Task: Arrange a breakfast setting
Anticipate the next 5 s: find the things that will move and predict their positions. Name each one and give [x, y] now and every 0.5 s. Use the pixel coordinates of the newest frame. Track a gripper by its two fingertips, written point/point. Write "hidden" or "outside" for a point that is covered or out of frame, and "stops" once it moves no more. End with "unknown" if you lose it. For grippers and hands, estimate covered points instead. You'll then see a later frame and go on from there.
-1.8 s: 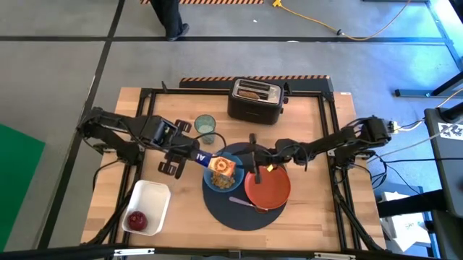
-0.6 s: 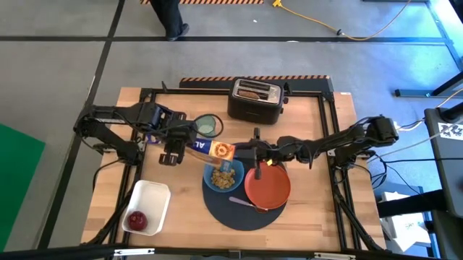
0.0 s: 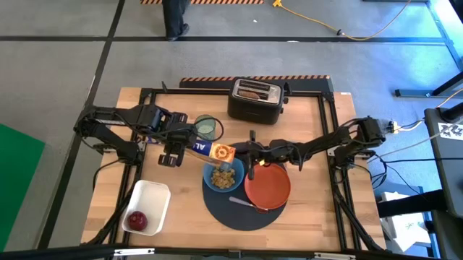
blue almond cereal box: [192, 147] [193, 149] [194, 150] [195, 151] [194, 150] [195, 152] [196, 150] [200, 154] stops
robot's left gripper: [183, 141]/[182, 148] [183, 142]/[181, 148] [186, 141]/[184, 147] [187, 142]/[185, 149] [189, 144]/[187, 150] [189, 144]/[187, 151] [190, 141]/[188, 148] [196, 148]/[194, 155] [197, 146]/[195, 152] stops
robot's right gripper: [229, 153]/[229, 152] [228, 156]/[228, 156] [225, 156]/[225, 156] [226, 161]/[226, 161] [227, 161]/[227, 161] [228, 165]/[228, 158] [233, 169]/[233, 157] [230, 158]/[231, 154] [230, 154]/[230, 154] [230, 151]/[230, 151] [228, 150]/[228, 150]

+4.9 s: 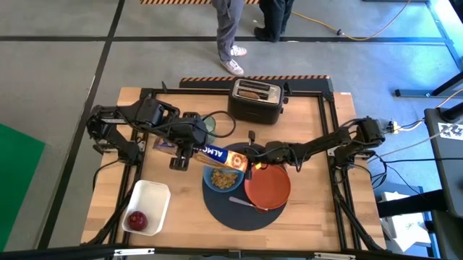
blue almond cereal box: [200, 153] [199, 153] [199, 153] [198, 154] [198, 154] [199, 153] [199, 151] [196, 148] [194, 145] [189, 144] [183, 149]
robot's left gripper: [199, 146]/[197, 153] [199, 146]/[197, 152] [199, 146]/[198, 152] [199, 146]/[197, 152] [199, 145]/[197, 152] [199, 144]/[198, 151] [199, 144]/[197, 151] [193, 138]/[192, 145] [189, 138]/[188, 145] [184, 135]/[183, 142] [178, 144]/[178, 151]
robot's right gripper: [228, 152]/[228, 152] [227, 153]/[227, 153] [227, 159]/[227, 159] [226, 159]/[226, 159] [226, 160]/[226, 160] [227, 158]/[227, 158] [228, 167]/[227, 157] [233, 164]/[232, 152] [235, 158]/[234, 147] [246, 156]/[244, 149] [246, 156]/[244, 148]

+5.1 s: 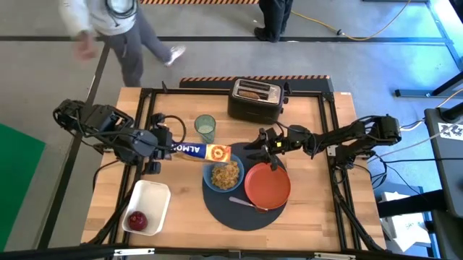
blue almond cereal box: [182, 150] [182, 154] [183, 152] [188, 149] [198, 149] [201, 149] [202, 149] [204, 151] [207, 153] [197, 141] [179, 121]
robot's left gripper: [177, 145]/[176, 152] [176, 147]/[175, 154] [173, 145]/[172, 152] [172, 142]/[171, 149] [178, 141]/[177, 148] [181, 138]/[181, 145] [185, 144]/[185, 151] [191, 152]/[190, 159] [191, 152]/[190, 159] [185, 151]/[184, 157] [167, 125]/[168, 130]
robot's right gripper: [246, 156]/[244, 148] [246, 157]/[244, 150] [245, 160]/[243, 152] [244, 167]/[242, 153] [239, 163]/[237, 147] [234, 160]/[232, 144] [226, 152]/[225, 145] [228, 147]/[227, 143] [230, 153]/[227, 139] [246, 151]/[242, 133] [254, 148]/[251, 132]

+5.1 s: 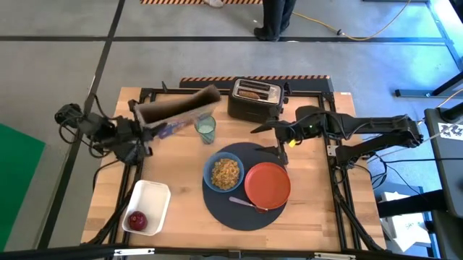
blue almond cereal box: [175, 117] [178, 106] [176, 100] [176, 100] [175, 100] [170, 100] stops
robot's left gripper: [166, 118]/[168, 124] [167, 110]/[170, 114] [168, 109]/[171, 112] [169, 108]/[172, 110] [169, 109]/[173, 111] [164, 107]/[173, 111] [157, 98]/[170, 105] [147, 86]/[160, 95] [155, 81]/[167, 92] [161, 76]/[171, 91] [190, 98]/[195, 116]
robot's right gripper: [254, 149]/[251, 133] [253, 149]/[250, 134] [253, 150]/[251, 134] [253, 150]/[251, 134] [253, 152]/[251, 136] [253, 152]/[251, 136] [254, 151]/[251, 136] [254, 151]/[251, 136] [253, 151]/[251, 136] [253, 150]/[251, 135] [254, 130]/[255, 116]

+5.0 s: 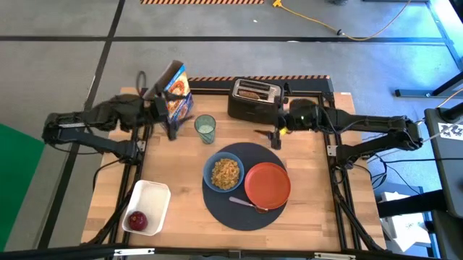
slice of brown toast: [249, 97] [249, 97] [249, 97] [249, 97] [249, 97] [250, 90] [254, 105] [252, 110] [250, 116] [249, 120] [249, 126]
robot's left gripper: [190, 98]/[195, 116] [205, 107]/[210, 125] [212, 110]/[218, 125] [214, 109]/[220, 125] [212, 103]/[219, 119] [219, 104]/[225, 119] [234, 100]/[239, 117] [240, 112]/[243, 128] [244, 113]/[247, 128] [245, 118]/[247, 124] [246, 121]/[247, 124]
robot's right gripper: [254, 130]/[255, 116] [259, 103]/[263, 91] [255, 98]/[258, 87] [253, 99]/[254, 92] [252, 95]/[253, 93] [255, 87]/[255, 87] [261, 101]/[261, 100] [255, 117]/[255, 116] [255, 118]/[255, 117] [256, 121]/[255, 120] [259, 126]/[257, 116]

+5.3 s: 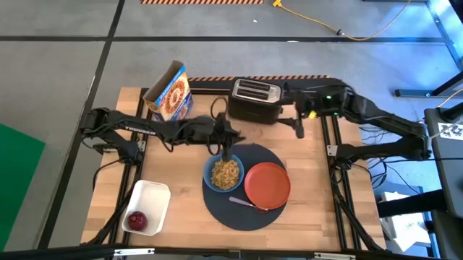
slice of brown toast: [249, 135] [255, 156] [257, 161] [259, 165] [264, 174] [263, 178] [263, 181] stops
robot's left gripper: [245, 136]/[245, 138] [251, 156]/[251, 158] [255, 166]/[255, 167] [256, 166]/[256, 168] [262, 175]/[262, 177] [260, 178]/[261, 181] [258, 173]/[262, 180] [240, 162]/[243, 171] [190, 191]/[194, 198] [145, 213]/[148, 220] [138, 215]/[140, 221]
robot's right gripper: [273, 120]/[273, 106] [276, 131]/[276, 118] [277, 134]/[280, 120] [278, 131]/[282, 117] [278, 132]/[282, 119] [278, 132]/[282, 119] [278, 133]/[283, 119] [278, 133]/[282, 119] [277, 135]/[280, 121] [275, 131]/[279, 116] [268, 137]/[270, 122]

